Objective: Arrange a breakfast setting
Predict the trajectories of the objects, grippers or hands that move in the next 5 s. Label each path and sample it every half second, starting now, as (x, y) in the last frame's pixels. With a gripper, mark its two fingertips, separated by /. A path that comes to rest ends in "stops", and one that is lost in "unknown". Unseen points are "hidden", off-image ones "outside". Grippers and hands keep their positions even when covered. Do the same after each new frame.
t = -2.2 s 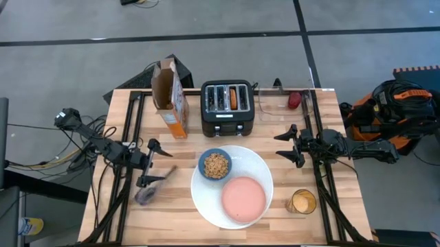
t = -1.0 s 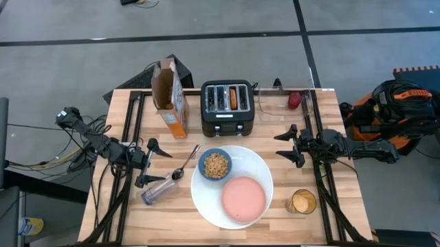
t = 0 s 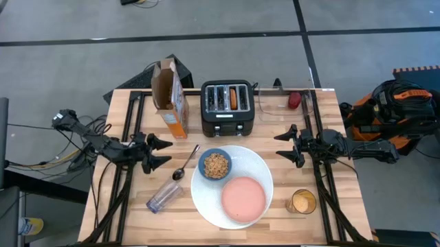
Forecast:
robot's left gripper: (173, 144)/(172, 157) (170, 138)/(173, 147) (174, 147)/(176, 154) (176, 157)/(181, 162) (169, 148)/(179, 158) (175, 154)/(187, 164) (177, 159)/(188, 169) (178, 158)/(188, 167) (179, 160)/(190, 169) stops

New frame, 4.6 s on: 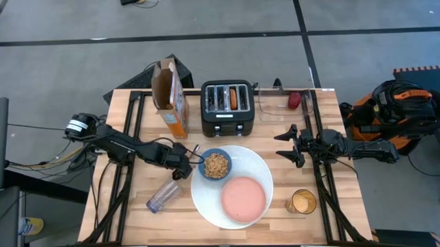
metal spoon: (184, 165) (184, 165) (184, 165) (184, 165) (183, 166) (184, 165) (187, 164) (190, 162) (188, 169) (194, 174) (194, 173)
robot's left gripper: (179, 160)/(189, 168) (181, 161)/(188, 166) (186, 162)/(189, 165) (186, 163)/(187, 164) (186, 164)/(186, 164) (186, 164)/(186, 164) (188, 160)/(188, 160) (189, 161)/(189, 161) (190, 167)/(190, 167) (196, 175)/(196, 175) (196, 176)/(196, 176)

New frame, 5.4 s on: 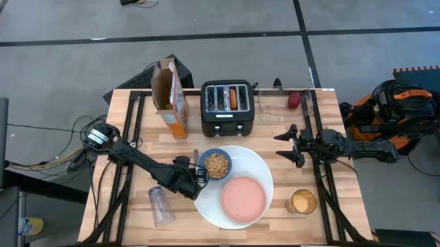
clear plastic cup: (161, 207) (154, 209) (147, 211) (148, 210) (152, 209) (157, 207) (157, 207) (154, 208) (151, 209) stops
robot's left gripper: (194, 172)/(195, 172) (193, 171)/(197, 171) (185, 169)/(189, 170) (176, 186)/(179, 189) (164, 211)/(165, 215) (152, 223)/(153, 228) (143, 236)/(144, 241) (143, 237)/(144, 243) (144, 228)/(146, 233) (145, 226)/(147, 231) (147, 223)/(149, 228)

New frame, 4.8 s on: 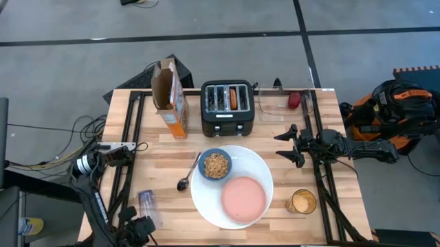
clear plastic cup: (149, 209) (147, 204) (152, 197) (157, 190) stops
robot's left gripper: (146, 226)/(148, 231) (145, 217)/(147, 221) (144, 208)/(146, 212) (149, 206)/(152, 210) (166, 202)/(169, 206) (182, 192)/(185, 196) (184, 170)/(188, 174) (166, 151)/(169, 156) (155, 140)/(158, 144) (147, 131)/(148, 135) (141, 126)/(142, 131)
robot's right gripper: (276, 151)/(273, 138) (276, 151)/(273, 138) (276, 151)/(274, 138) (276, 151)/(273, 138) (276, 151)/(274, 138) (276, 151)/(274, 138) (276, 151)/(274, 137) (289, 130)/(280, 127) (270, 130)/(262, 123) (216, 150)/(212, 150) (176, 171)/(176, 172)

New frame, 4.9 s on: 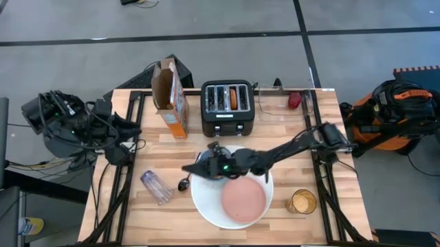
clear plastic cup: (157, 187) (156, 188) (155, 189) (155, 189) (155, 189) (155, 189) (155, 189) (156, 188) (159, 184) (161, 179) (162, 176)
robot's left gripper: (141, 126)/(142, 131) (141, 129)/(142, 134) (141, 146)/(141, 151) (138, 156)/(138, 160) (138, 162)/(138, 167) (144, 178)/(144, 183) (141, 197)/(140, 202) (145, 196)/(145, 200) (151, 191)/(151, 195) (156, 191)/(156, 195) (152, 185)/(152, 189)
robot's right gripper: (183, 168)/(182, 168) (159, 175)/(160, 179) (152, 195)/(156, 201) (159, 197)/(167, 205) (160, 190)/(168, 197) (161, 192)/(170, 198) (160, 190)/(169, 196) (160, 189)/(169, 196) (161, 189)/(170, 196) (161, 184)/(169, 191) (162, 175)/(170, 182)

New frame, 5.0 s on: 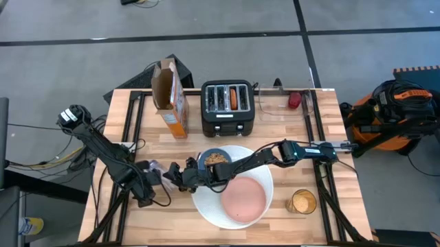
clear plastic cup: (162, 176) (162, 175) (162, 175) (161, 175) (161, 172) (164, 166) (167, 160) (171, 157) (178, 161) (188, 148) (219, 152)
robot's left gripper: (152, 185)/(152, 189) (161, 184)/(162, 188) (167, 184)/(168, 188) (162, 189)/(163, 193) (157, 189)/(157, 193) (147, 188)/(146, 192) (140, 189)/(138, 192) (148, 182)/(147, 185) (153, 179)/(152, 182) (158, 172)/(157, 175) (158, 170)/(158, 173)
robot's right gripper: (162, 175)/(170, 182) (164, 171)/(170, 178) (165, 172)/(170, 175) (165, 172)/(165, 172) (162, 174)/(162, 174) (155, 181)/(155, 181) (170, 166)/(170, 166) (179, 158)/(179, 158) (188, 162)/(188, 162) (199, 151)/(199, 151) (229, 154)/(229, 154)

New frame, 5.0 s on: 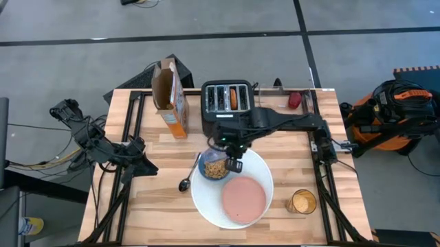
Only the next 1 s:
clear plastic cup: (219, 152) (246, 148) (273, 144)
robot's right gripper: (229, 154)/(229, 154) (247, 151)/(247, 151) (269, 153)/(269, 152)

